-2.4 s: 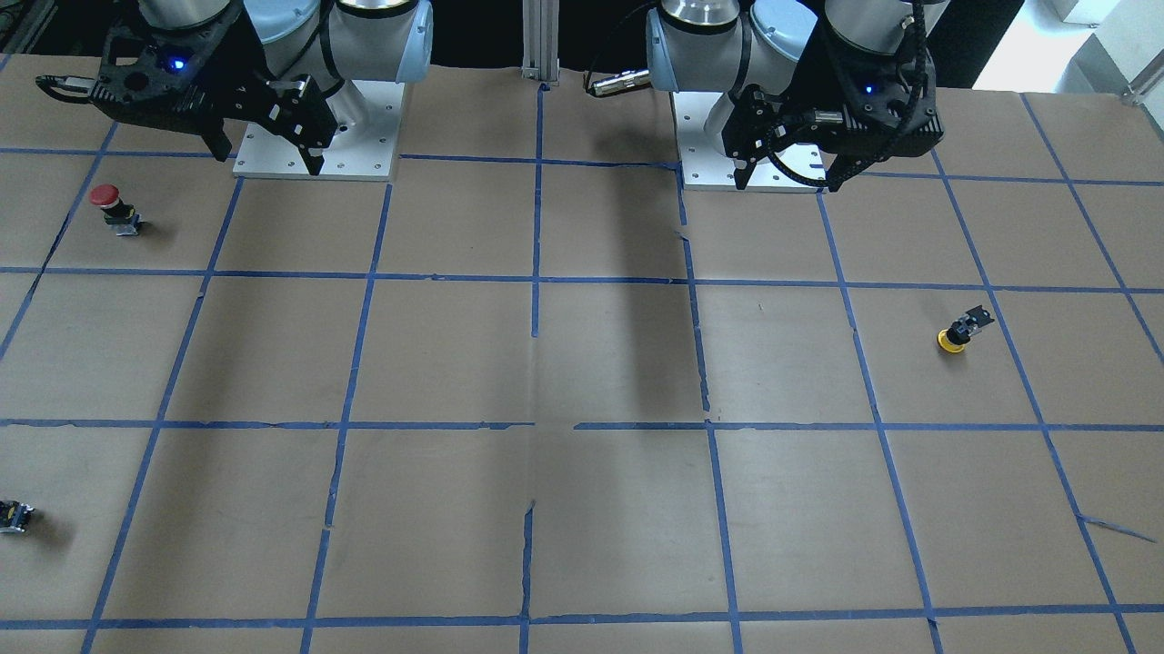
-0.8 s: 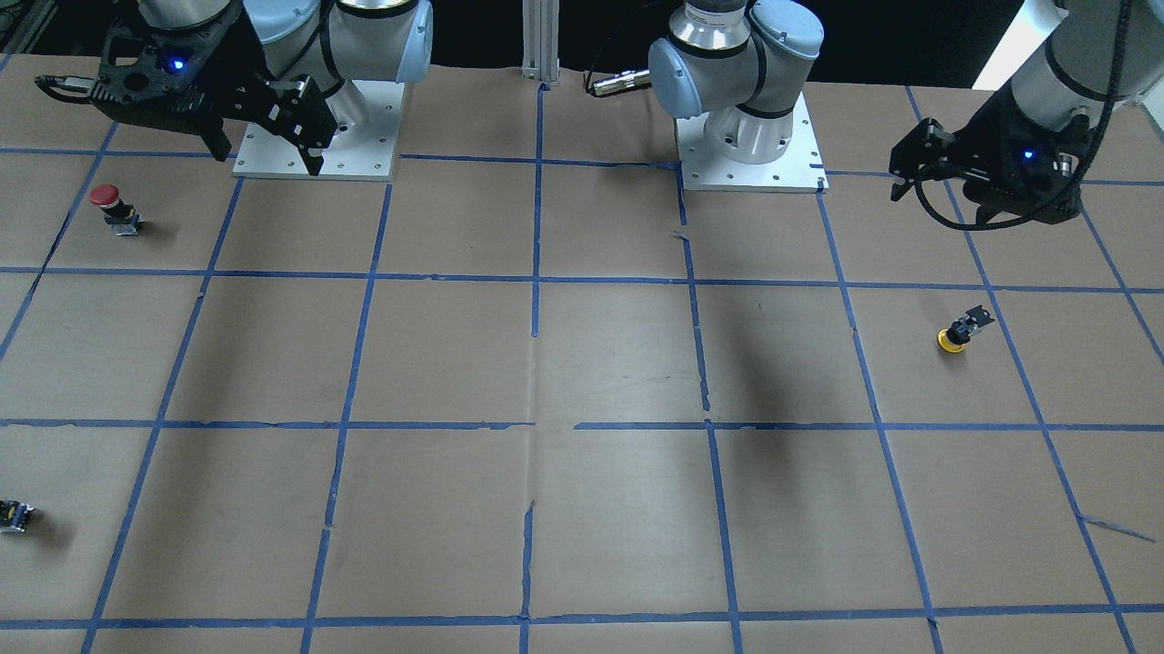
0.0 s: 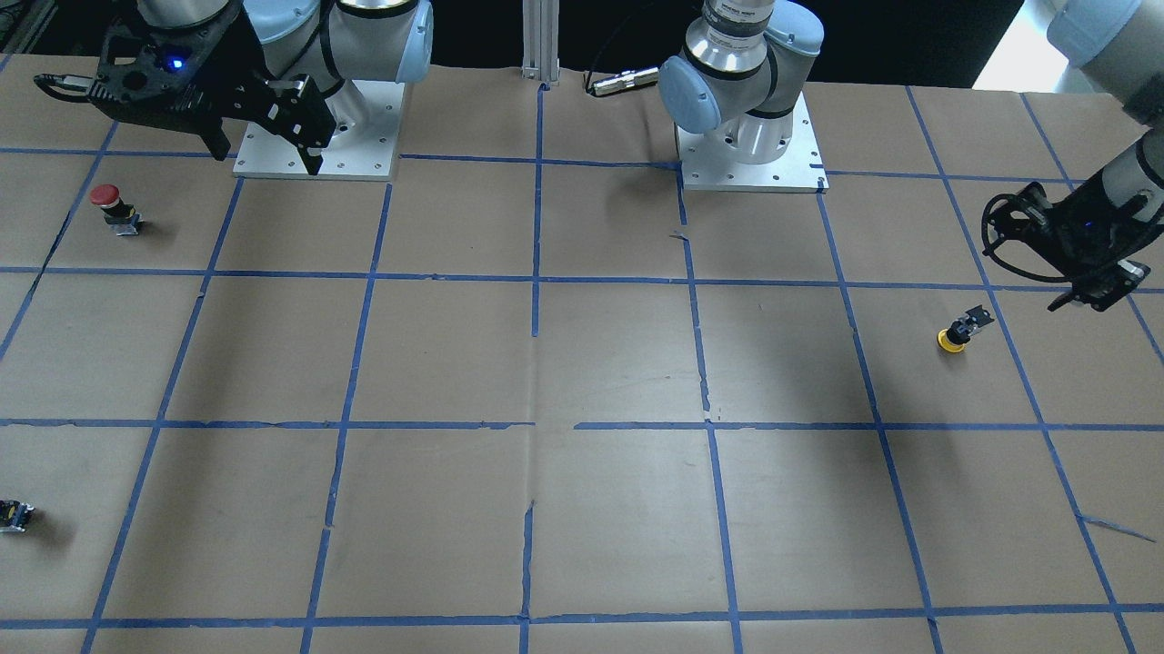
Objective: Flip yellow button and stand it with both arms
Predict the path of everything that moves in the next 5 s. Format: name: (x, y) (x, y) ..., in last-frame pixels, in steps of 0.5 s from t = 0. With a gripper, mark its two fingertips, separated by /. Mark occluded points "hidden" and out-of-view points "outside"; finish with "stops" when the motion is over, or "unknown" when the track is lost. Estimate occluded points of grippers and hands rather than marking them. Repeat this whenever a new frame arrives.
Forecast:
yellow push button: (964, 329) (964, 329) (964, 329) (964, 329) (964, 329) (964, 329) (963, 328) (962, 327) (928, 311) (878, 286) (764, 254)
robot's left gripper: (1048, 302)/(988, 253) (1044, 344)/(1004, 288) (1011, 349)/(984, 295) (995, 349)/(972, 296) (988, 342)/(966, 292) (985, 338)/(964, 295) (980, 334)/(959, 295) (975, 326)/(965, 308) (970, 325)/(958, 307) (898, 287)/(887, 267) (792, 266)/(784, 241)
robot's right gripper: (313, 170)/(230, 156) (313, 170)/(230, 157) (313, 170)/(229, 156) (317, 170)/(234, 157) (318, 171)/(236, 158) (317, 173)/(234, 160) (306, 176)/(222, 162) (302, 175)/(217, 160) (301, 176)/(216, 160) (301, 179)/(217, 162) (331, 188)/(265, 167)

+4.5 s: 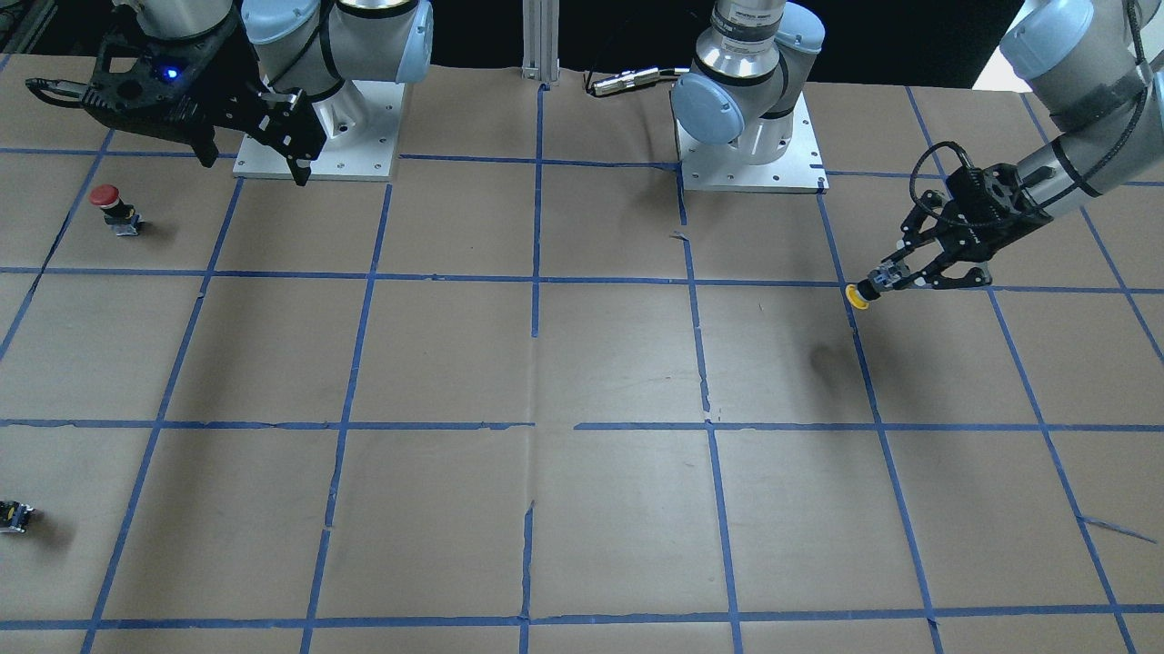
yellow push button: (877, 285) (761, 253) (658, 215) (587, 166) (515, 116) (457, 75) (451, 70) (446, 66) stops
robot's left gripper: (895, 286)/(885, 266) (789, 265)/(781, 240) (647, 215)/(644, 186) (542, 155)/(542, 124) (488, 101)/(490, 70) (480, 92)/(482, 62) (470, 80)/(472, 50) stops
robot's right gripper: (301, 179)/(217, 162) (332, 188)/(267, 167) (332, 166)/(304, 133) (367, 135)/(359, 99) (386, 123)/(393, 77) (372, 121)/(393, 66) (373, 107)/(396, 50) (372, 98)/(399, 39) (391, 94)/(415, 34) (400, 90)/(420, 39) (412, 82)/(422, 54)

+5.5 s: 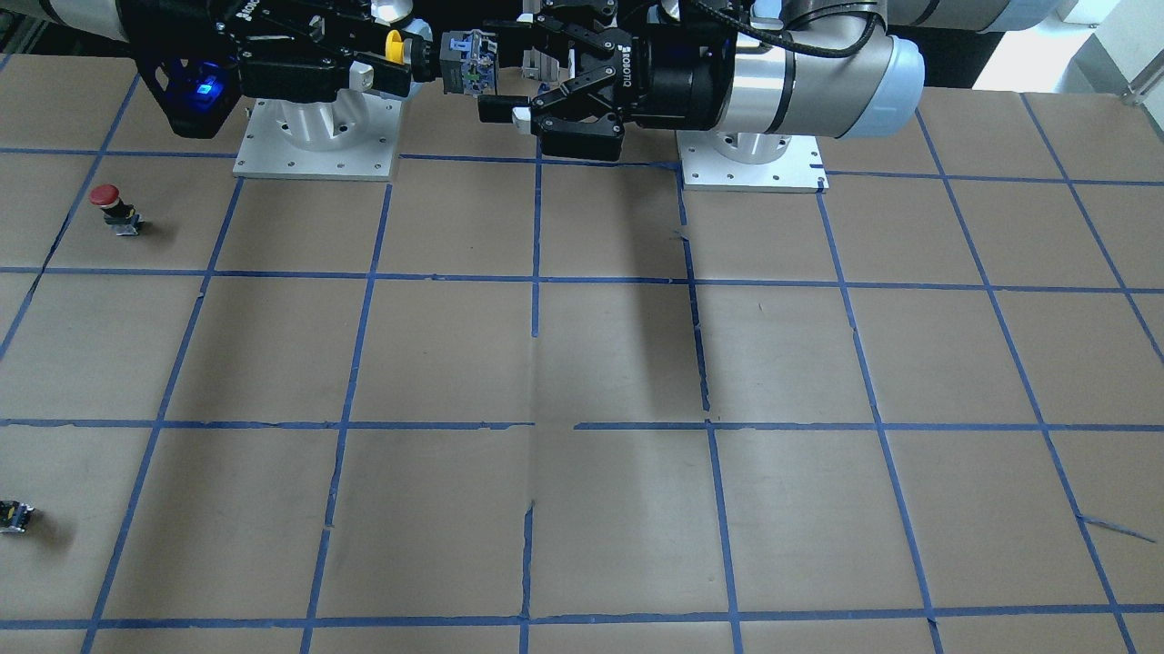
yellow push button: (442, 62) (393, 92) (345, 123) (296, 153) (229, 193) (160, 234) (91, 275) (72, 293) (66, 305) (60, 318) (64, 325)
robot's left gripper: (477, 101)/(482, 33) (492, 114)/(496, 21) (523, 143)/(519, 37) (620, 211)/(590, 119) (742, 248)/(684, 182) (793, 244)/(716, 208) (810, 216)/(724, 195) (850, 222)/(764, 209) (828, 223)/(742, 210) (836, 225)/(747, 212) (836, 229)/(746, 216)
robot's right gripper: (410, 81)/(420, 54) (392, 93)/(404, 65) (322, 136)/(330, 114) (285, 157)/(271, 149) (212, 184)/(183, 189) (139, 222)/(106, 238) (98, 262)/(67, 284) (69, 284)/(46, 309) (68, 303)/(51, 330) (67, 301)/(52, 327) (79, 310)/(66, 336)

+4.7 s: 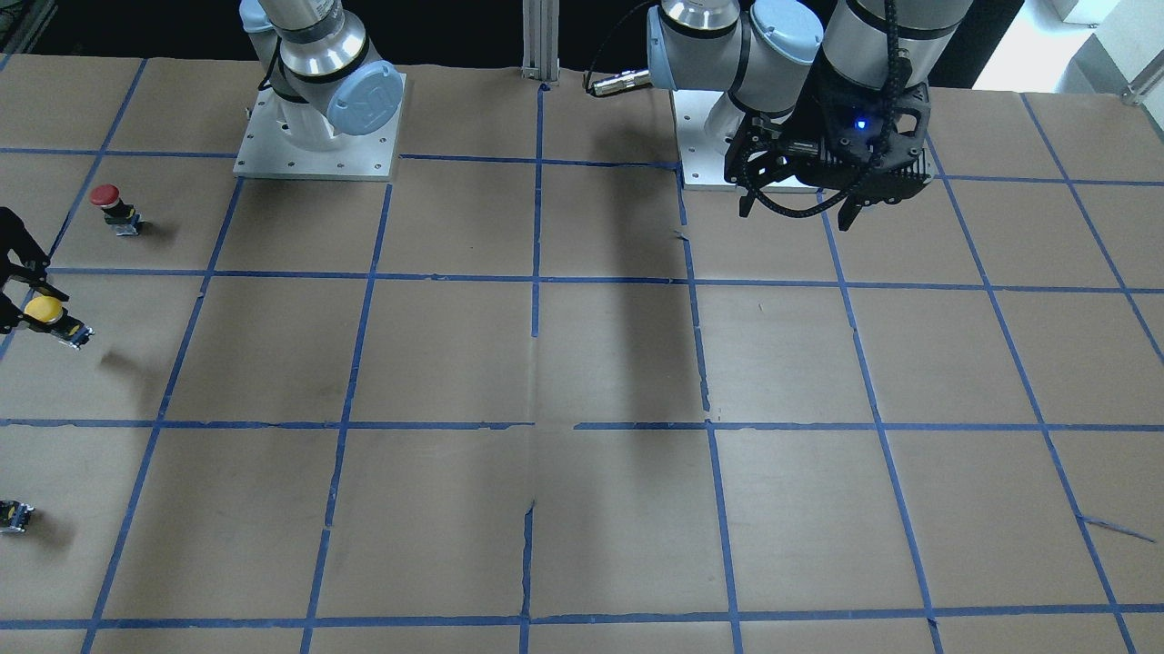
yellow push button: (58, 322) (67, 326) (75, 330) stops
robot's right gripper: (71, 303)/(57, 329) (80, 310)/(68, 337) (82, 308)/(69, 338) (81, 299)/(59, 344) (64, 261)/(11, 317) (106, 219)/(27, 251) (226, 193)/(149, 189) (298, 157)/(215, 147) (315, 150)/(232, 137) (331, 140)/(248, 132) (335, 150)/(254, 142)

